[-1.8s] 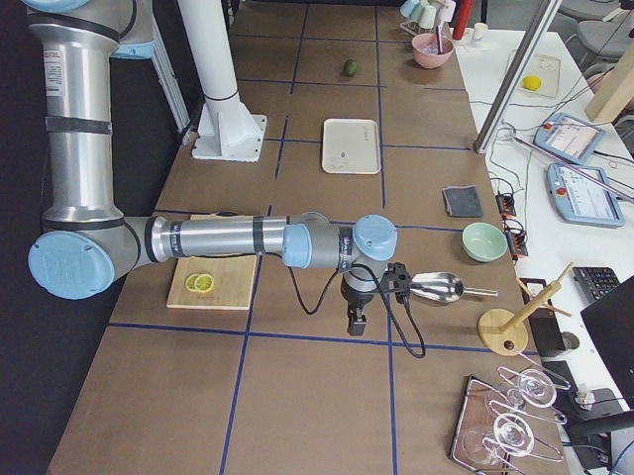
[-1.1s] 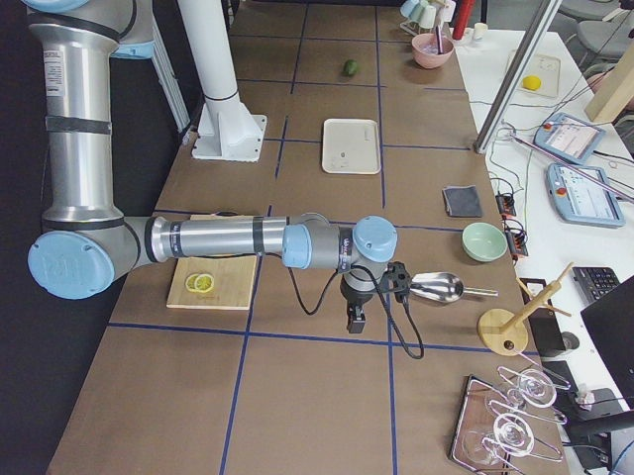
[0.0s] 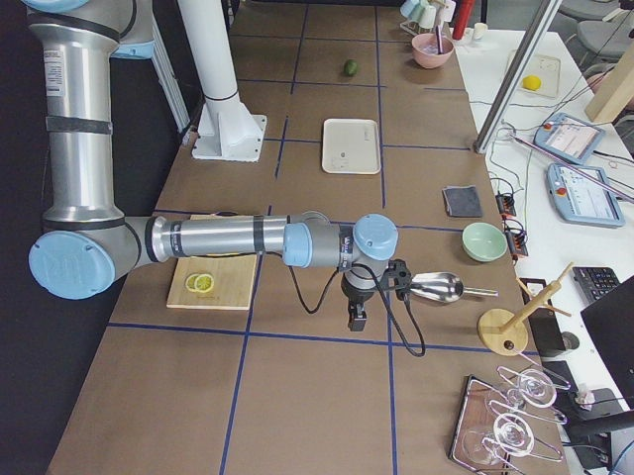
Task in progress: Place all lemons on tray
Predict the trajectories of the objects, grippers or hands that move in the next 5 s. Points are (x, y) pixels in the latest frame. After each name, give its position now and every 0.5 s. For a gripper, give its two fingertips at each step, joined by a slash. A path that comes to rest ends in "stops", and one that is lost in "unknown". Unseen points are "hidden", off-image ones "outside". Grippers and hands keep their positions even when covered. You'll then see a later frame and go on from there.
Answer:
yellow lemon: hidden hidden hidden hidden (333, 248) (333, 248) (333, 248) (333, 248) (333, 248) (335, 243) (342, 228)
robot's right gripper: (349, 292)/(352, 325) (349, 292)/(352, 325) (351, 288)/(356, 321) (352, 273)/(356, 305) (351, 236)/(355, 264) (343, 223)/(344, 247) (336, 226)/(339, 249) (332, 234)/(335, 257) (330, 237)/(333, 259) (329, 239)/(332, 260) (332, 233)/(335, 249)

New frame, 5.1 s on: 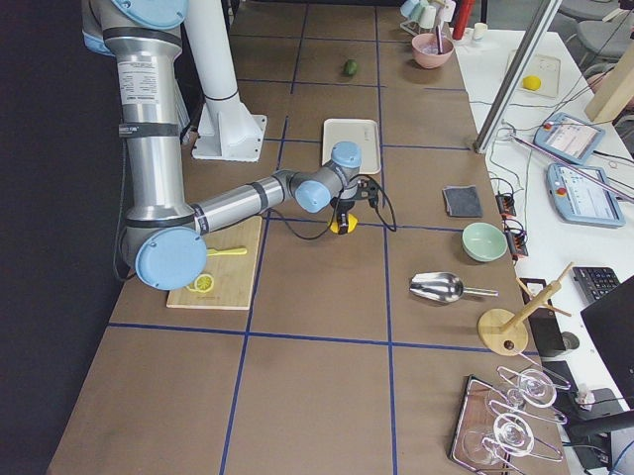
yellow lemon: (344, 224) (347, 200) (350, 176) (353, 153) (353, 153) (353, 154) (353, 154) hidden hidden hidden hidden
robot's left gripper: outside outside outside outside outside outside outside (346, 3)/(347, 9) (343, 25)/(348, 32) (344, 41)/(355, 48) (344, 53)/(359, 58)
robot's right gripper: (338, 220)/(340, 236) (349, 164)/(348, 178) (355, 144)/(352, 157) (354, 146)/(351, 159) (352, 148)/(349, 161) (352, 145)/(348, 162) (358, 139)/(353, 157) (362, 172)/(358, 195) (358, 203)/(358, 227) (356, 209)/(356, 233) (357, 209)/(357, 233)

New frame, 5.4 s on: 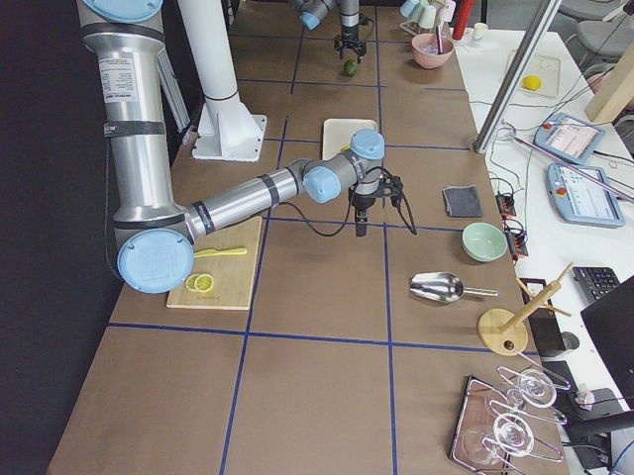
green lime: (351, 67) (351, 67) (351, 67) (351, 67) (351, 67) (351, 67) (351, 67) (351, 71) (353, 77) (353, 90) (352, 112)
robot's left gripper: (341, 57)/(358, 61) (340, 61)/(357, 65) (340, 61)/(356, 65) (340, 63)/(357, 67) (341, 63)/(357, 67) (341, 64)/(358, 68) (343, 65)/(357, 68) (345, 63)/(357, 67) (352, 70)/(361, 75) (355, 90)/(357, 97) (354, 111)/(353, 119)

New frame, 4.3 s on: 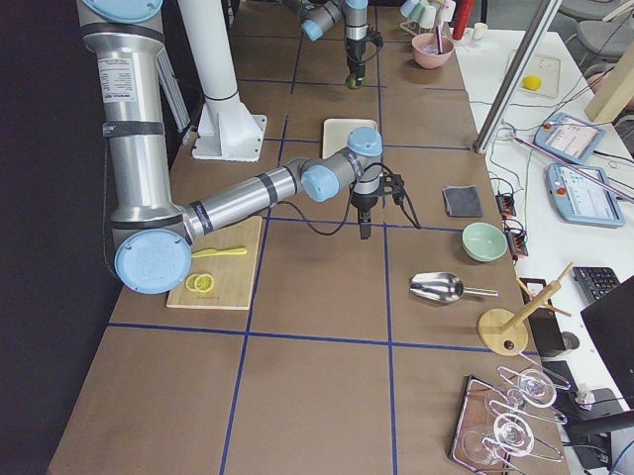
green lime: (354, 81) (352, 104) (351, 120) (350, 125) stops
robot's left gripper: (353, 82)/(357, 89) (357, 103)/(356, 111) (352, 118)/(350, 127) (352, 122)/(350, 131) (351, 124)/(348, 133) (353, 118)/(351, 130) (359, 90)/(356, 100) (368, 46)/(361, 56) (370, 2)/(364, 12) outside outside
robot's right gripper: (361, 214)/(363, 238) (358, 214)/(360, 238) (356, 213)/(358, 236) (355, 212)/(357, 235) (354, 212)/(356, 235) (355, 211)/(357, 235) (352, 216)/(354, 240) (348, 233)/(351, 260) (349, 246)/(353, 274) (350, 262)/(354, 292) (349, 277)/(352, 307)

